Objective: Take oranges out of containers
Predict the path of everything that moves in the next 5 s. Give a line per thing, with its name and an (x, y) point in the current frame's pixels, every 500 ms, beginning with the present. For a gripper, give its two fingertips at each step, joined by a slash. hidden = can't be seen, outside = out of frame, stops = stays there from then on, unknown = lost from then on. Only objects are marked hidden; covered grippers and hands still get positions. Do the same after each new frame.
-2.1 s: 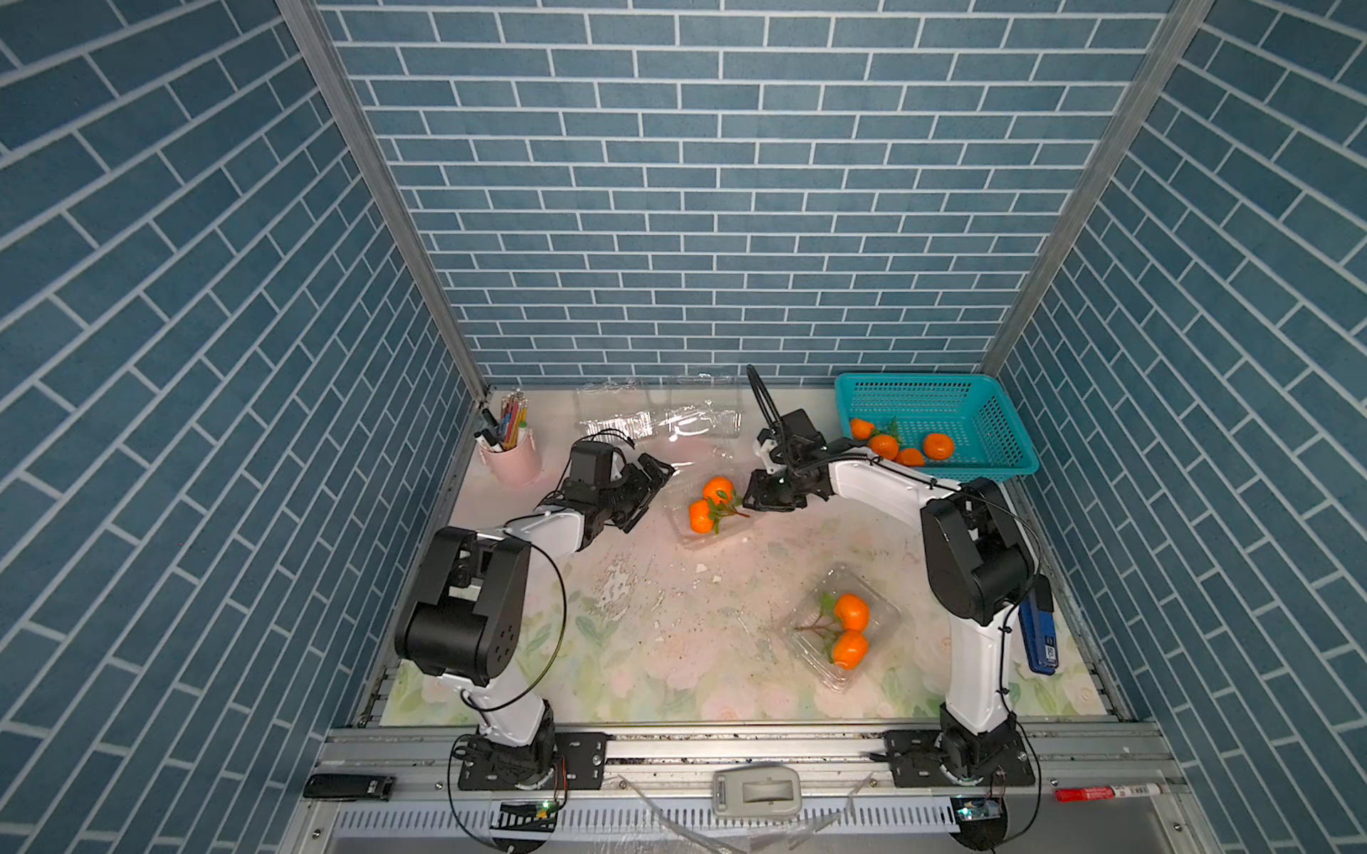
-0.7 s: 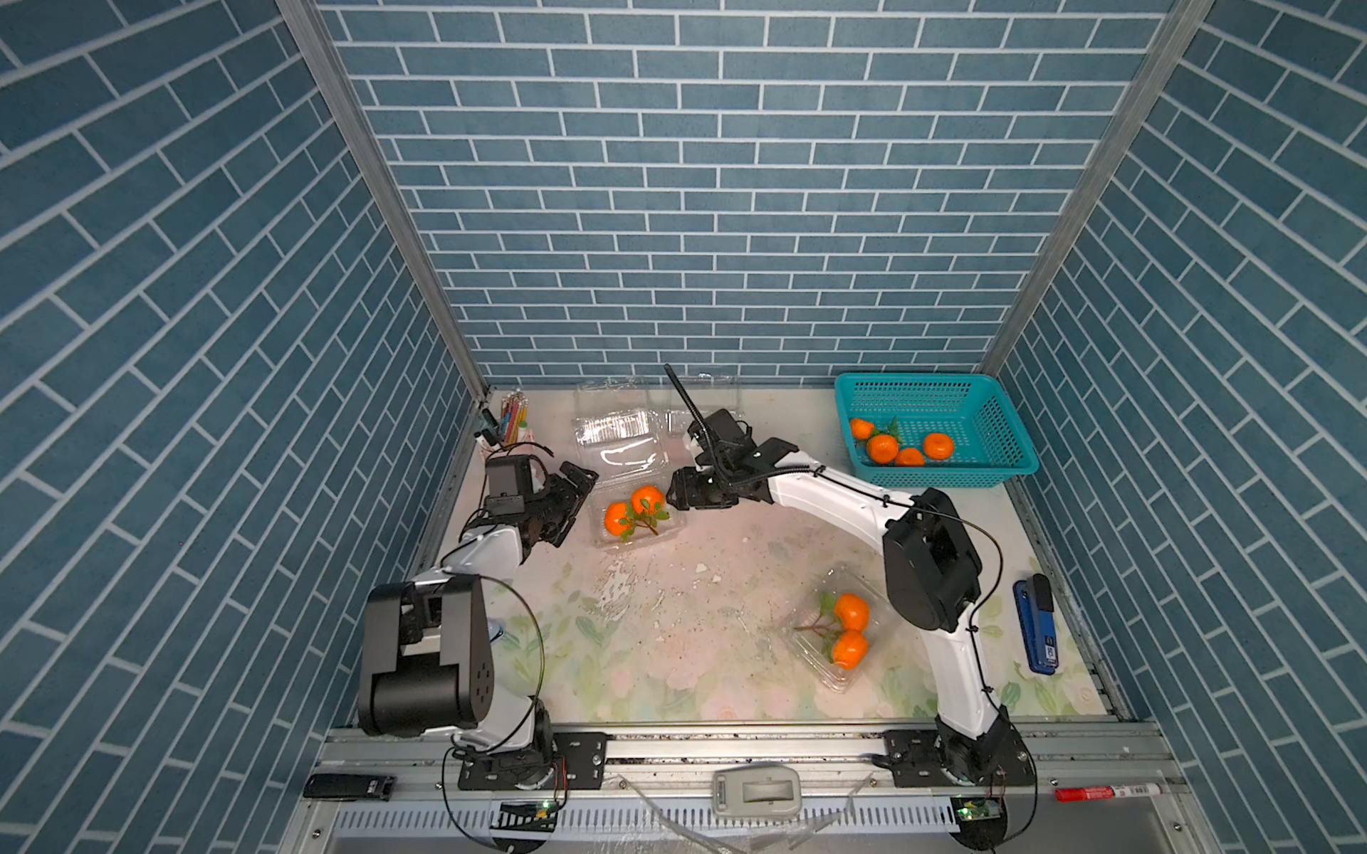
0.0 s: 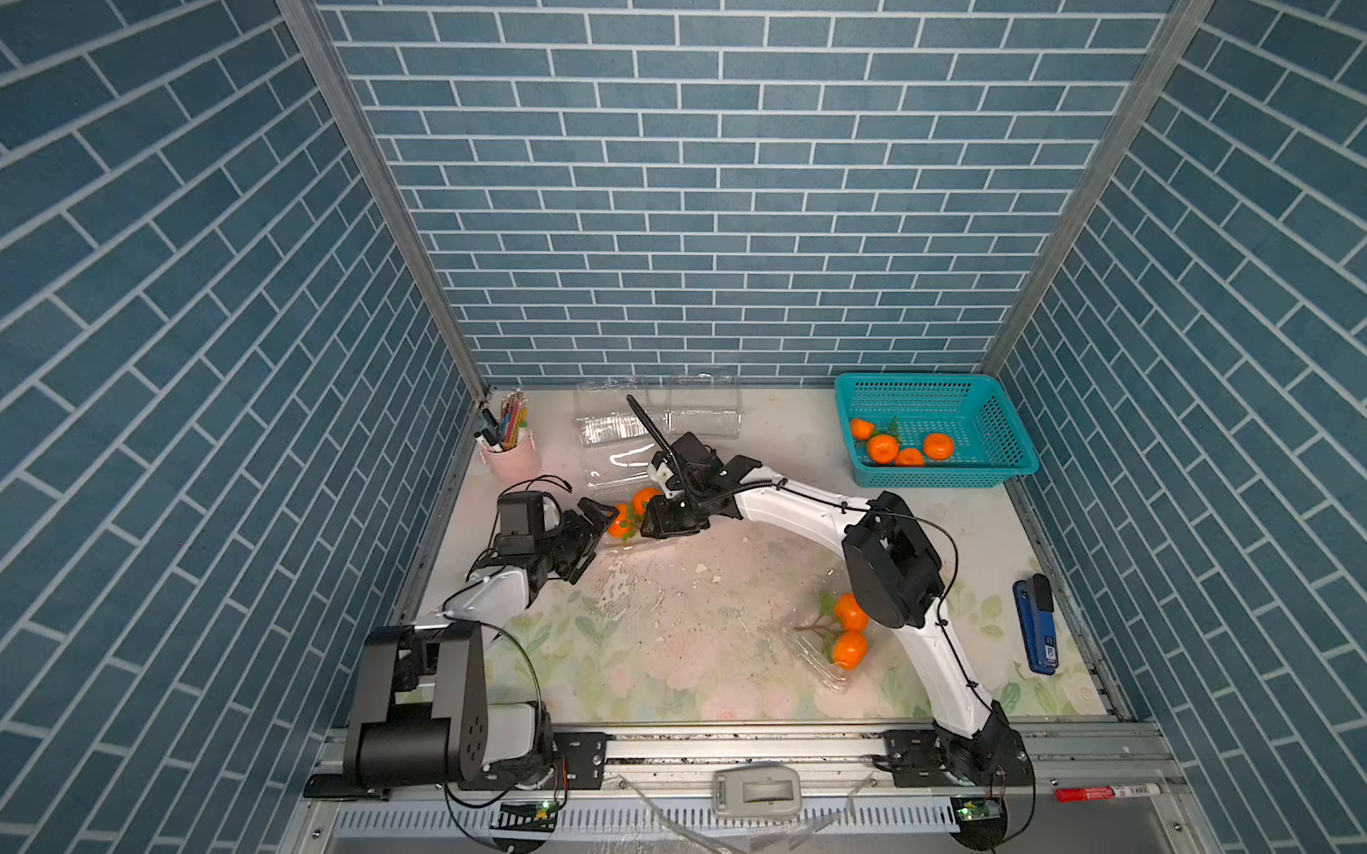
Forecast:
pair of oranges with leafy stem: (634, 512) (636, 517) (632, 512) (644, 478) (700, 437) (889, 391) (930, 413) (928, 424) stops
robot's left gripper: (596, 551)/(618, 511) (606, 549)/(628, 511) (609, 550)/(631, 511) (601, 547)/(625, 508) (599, 503)/(630, 470) (727, 448)/(773, 438) (786, 474)/(834, 471) (779, 482)/(828, 482) (757, 500)/(807, 502) (738, 500)/(789, 502) (732, 543)/(779, 536)
robot's right gripper: (642, 531)/(659, 529) (639, 533)/(652, 532) (644, 534)/(645, 534) (652, 515)/(654, 515) (685, 457)/(687, 457) (885, 395)/(886, 396) (927, 431)/(928, 432) (918, 429)/(925, 440) (916, 407)/(931, 426) (874, 410)/(903, 432) (840, 494)/(880, 509)

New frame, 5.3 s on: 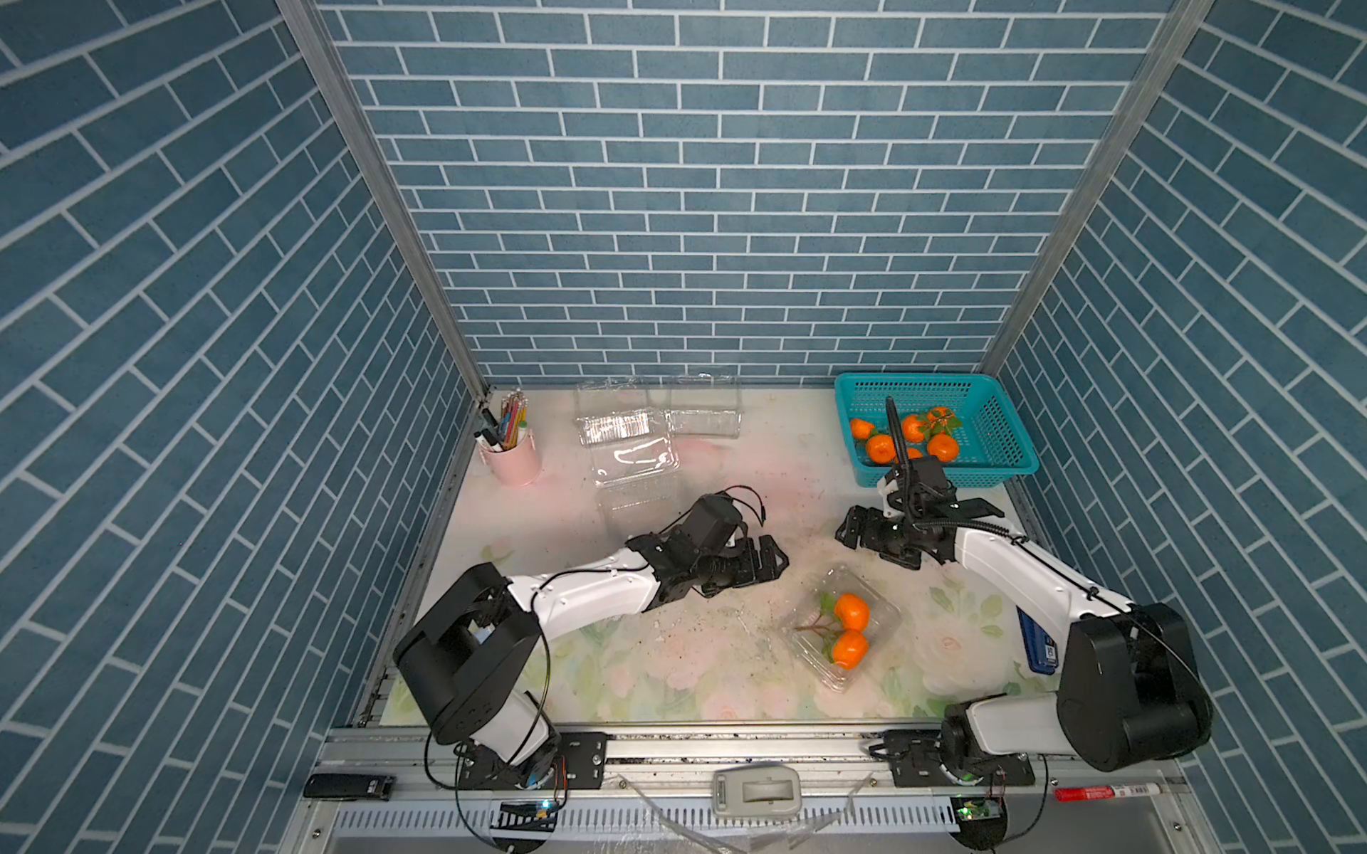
pair of oranges with leafy stem: (848, 630) (848, 630) (848, 630) (848, 630) (844, 620) (819, 581) (792, 542) (791, 542) (785, 527) (783, 514) (786, 514)
clear plastic clamshell container: (839, 626) (839, 626) (839, 626) (840, 626) (837, 616) (813, 575) (786, 534) (785, 534) (781, 520) (780, 507) (782, 506)
robot's left gripper: (742, 574)/(787, 562) (743, 622)/(781, 591) (766, 651)/(795, 606) (783, 657)/(802, 606) (790, 636)/(803, 585) (755, 560)/(764, 511) (722, 487)/(743, 445) (705, 530)/(746, 506) (731, 537)/(771, 516) (738, 499)/(779, 479) (733, 501)/(774, 484)
robot's right gripper: (837, 536)/(879, 550) (825, 547)/(865, 564) (823, 550)/(861, 568) (820, 551)/(859, 568) (817, 550)/(854, 568) (806, 512)/(841, 532) (798, 463)/(834, 481) (802, 510)/(839, 525) (780, 507)/(811, 523) (801, 489)/(830, 509) (805, 492)/(830, 511)

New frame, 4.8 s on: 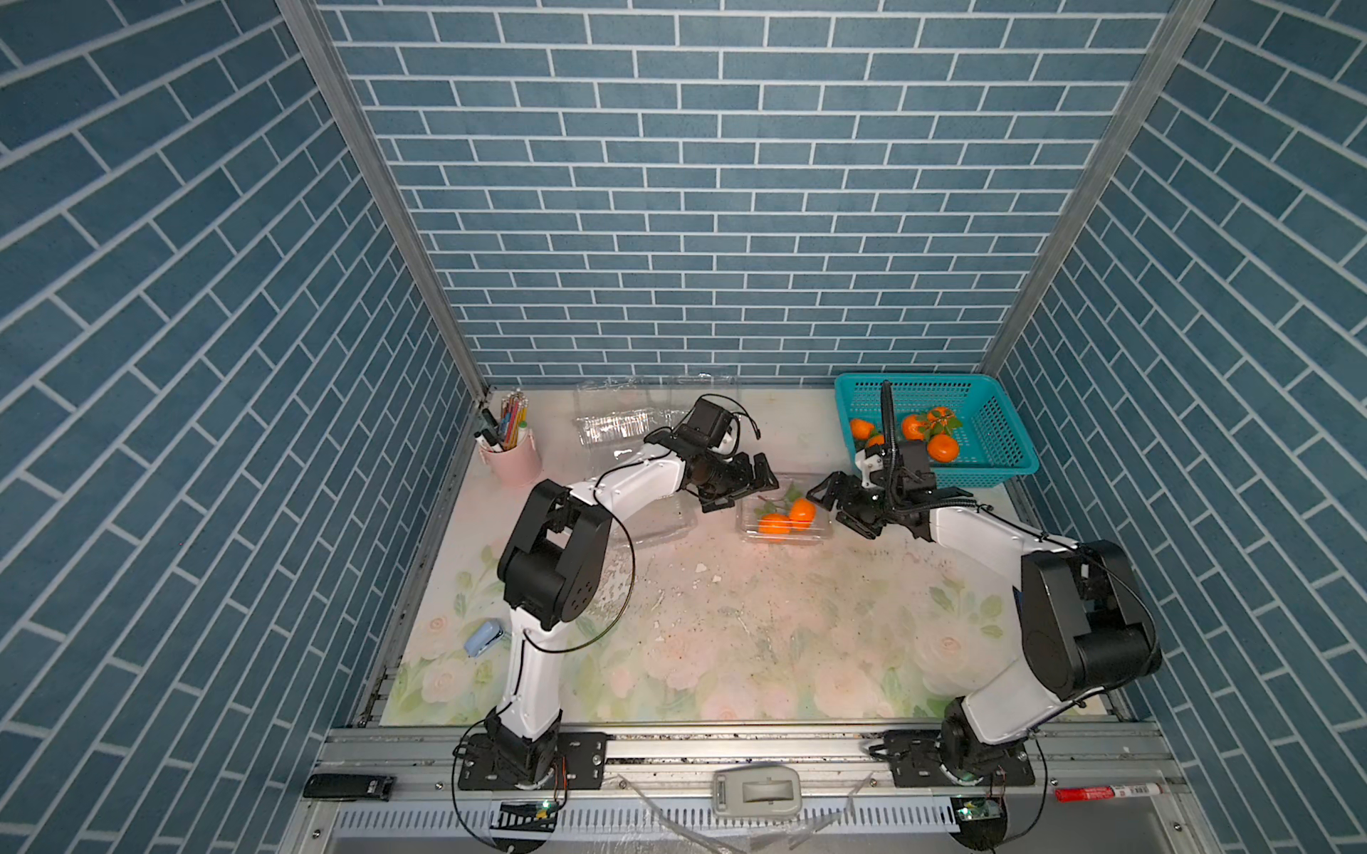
pair of oranges with leafy stem: (788, 517) (784, 510) (781, 509) (779, 510) (779, 515) (788, 515) (788, 510) (769, 502) stops
robot's left gripper: (736, 502)/(777, 485) (734, 502)/(775, 484) (731, 500)/(772, 482) (733, 496)/(773, 480) (735, 493)/(775, 478) (739, 500)/(777, 481) (729, 504)/(766, 480) (738, 505)/(768, 474) (742, 502)/(770, 470) (731, 501)/(761, 471) (723, 498)/(754, 469)
robot's right gripper: (809, 495)/(836, 516) (801, 481)/(823, 499) (801, 478)/(815, 494) (802, 476)/(809, 489) (803, 494)/(806, 501) (820, 500)/(821, 504) (820, 493)/(821, 497) (801, 487)/(802, 491) (792, 486)/(793, 490) (787, 502)/(791, 509) (767, 521)/(773, 529)

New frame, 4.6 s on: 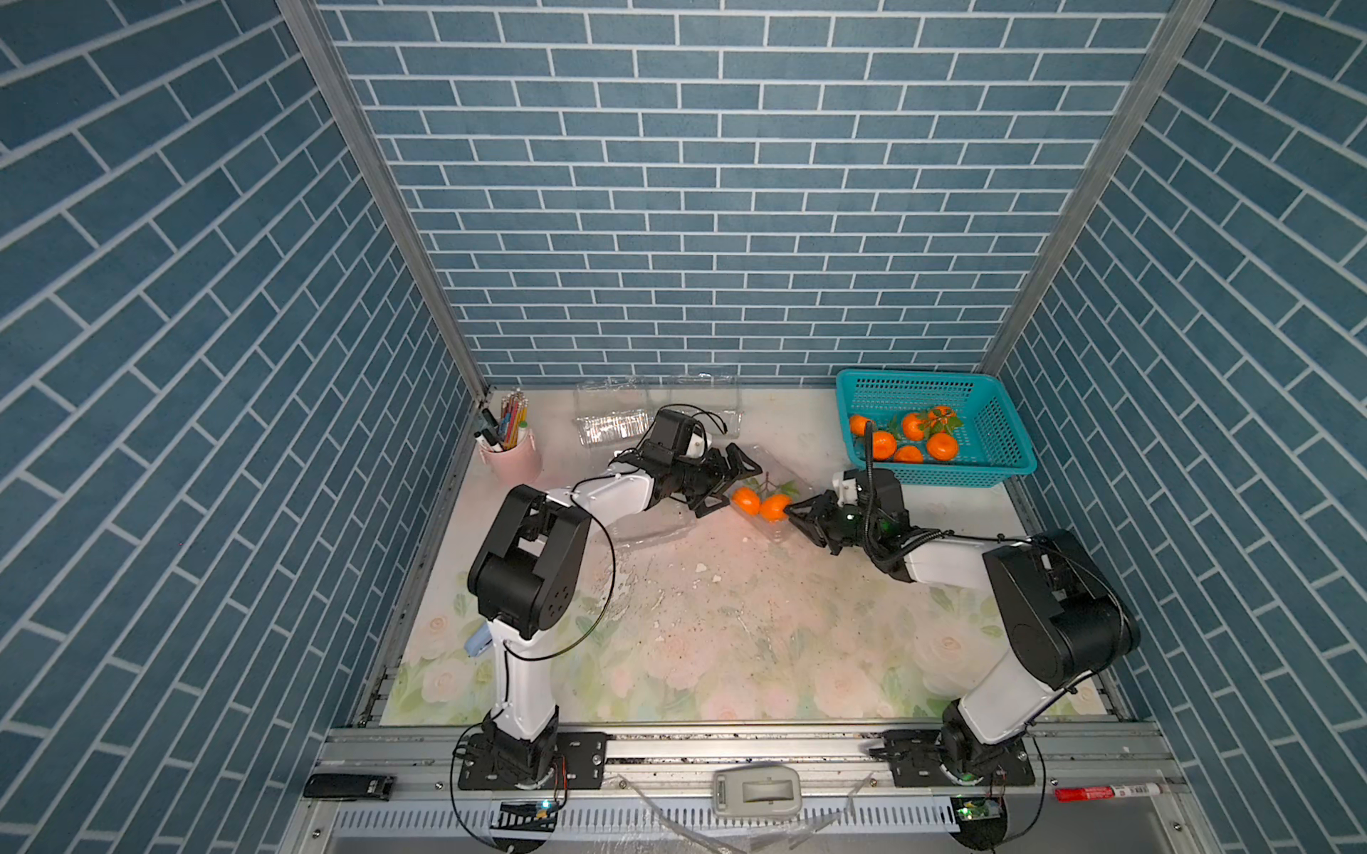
pair of oranges with leafy stem: (760, 504) (758, 503) (755, 502) (756, 502) (756, 502) (735, 491) (748, 504) (748, 503) (749, 504) (754, 508) (760, 519)
clear plastic clamshell container: (763, 493) (762, 493) (761, 493) (763, 493) (763, 493) (745, 489) (756, 497) (756, 497) (757, 501) (760, 510) (765, 521)
robot's left gripper: (730, 500)/(760, 470) (720, 497)/(751, 468) (717, 496)/(748, 467) (714, 500)/(745, 471) (713, 500)/(745, 471) (715, 485)/(747, 458) (713, 489)/(746, 462) (712, 526)/(745, 491) (720, 537)/(751, 501) (717, 504)/(745, 469) (717, 501)/(749, 470)
robot's right gripper: (785, 509)/(789, 517) (766, 523)/(774, 532) (772, 529)/(788, 540) (788, 479)/(822, 488) (781, 482)/(816, 488) (746, 519)/(780, 524) (785, 453)/(821, 459) (756, 449)/(788, 449) (741, 458)/(771, 457) (762, 480)/(793, 486) (792, 496)/(825, 508)

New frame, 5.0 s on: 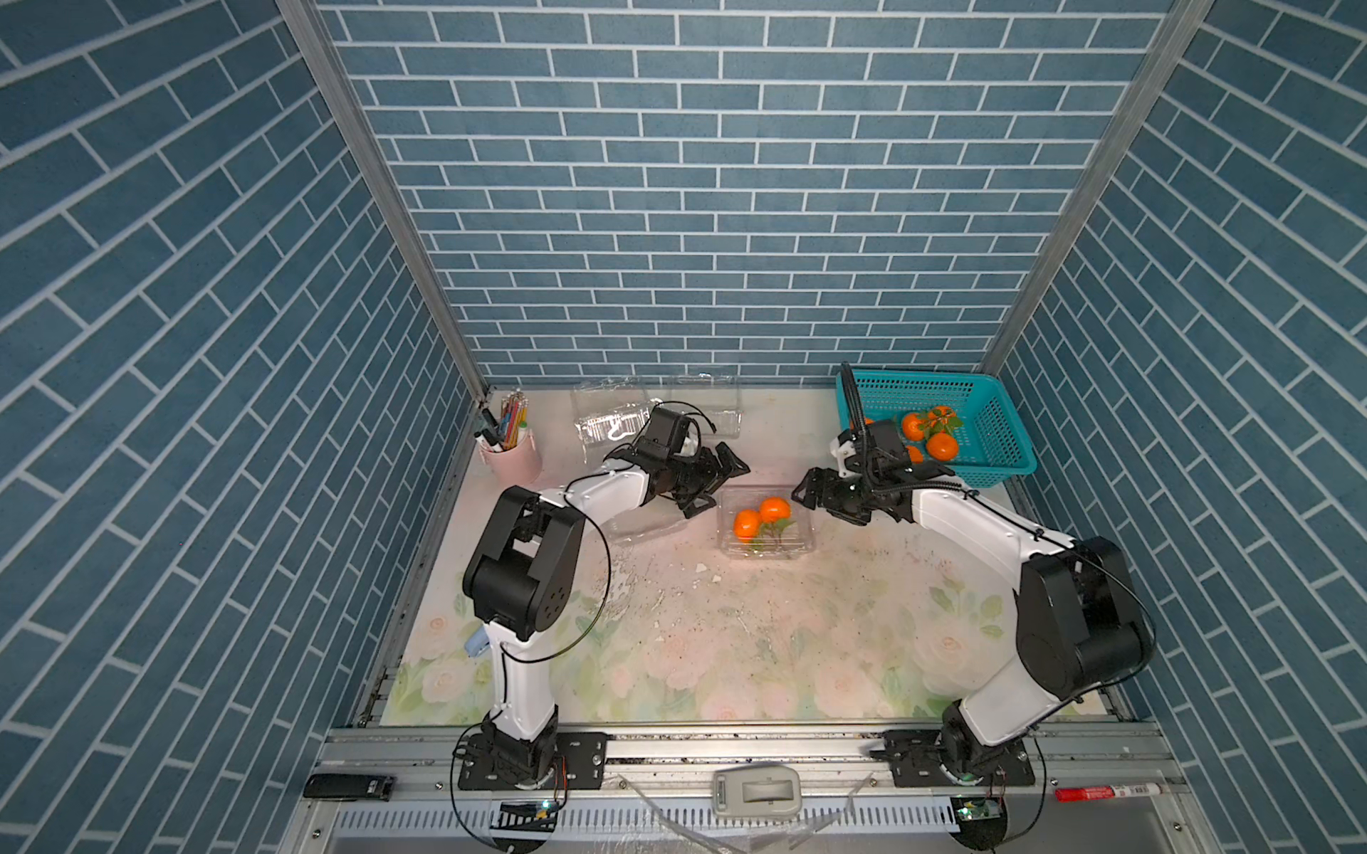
pair of oranges with leafy stem: (760, 519) (760, 517) (754, 497) (758, 500) (754, 495) (758, 500) (763, 504) (764, 498) (773, 487) stops
clear plastic clamshell container: (765, 521) (766, 519) (760, 500) (765, 502) (760, 497) (763, 503) (765, 508) (764, 502) (771, 491) stops
robot's left gripper: (717, 501)/(749, 470) (722, 509)/(759, 482) (714, 485)/(750, 459) (713, 493)/(750, 469) (716, 495)/(753, 472) (718, 495)/(755, 472) (725, 491)/(762, 469) (708, 475)/(747, 455) (713, 545)/(751, 523) (726, 554)/(758, 524) (726, 553)/(755, 521)
robot's right gripper: (792, 496)/(825, 508) (781, 504)/(810, 519) (783, 485)/(808, 503) (790, 489)/(812, 507) (787, 478)/(807, 494) (785, 478)/(798, 496) stops

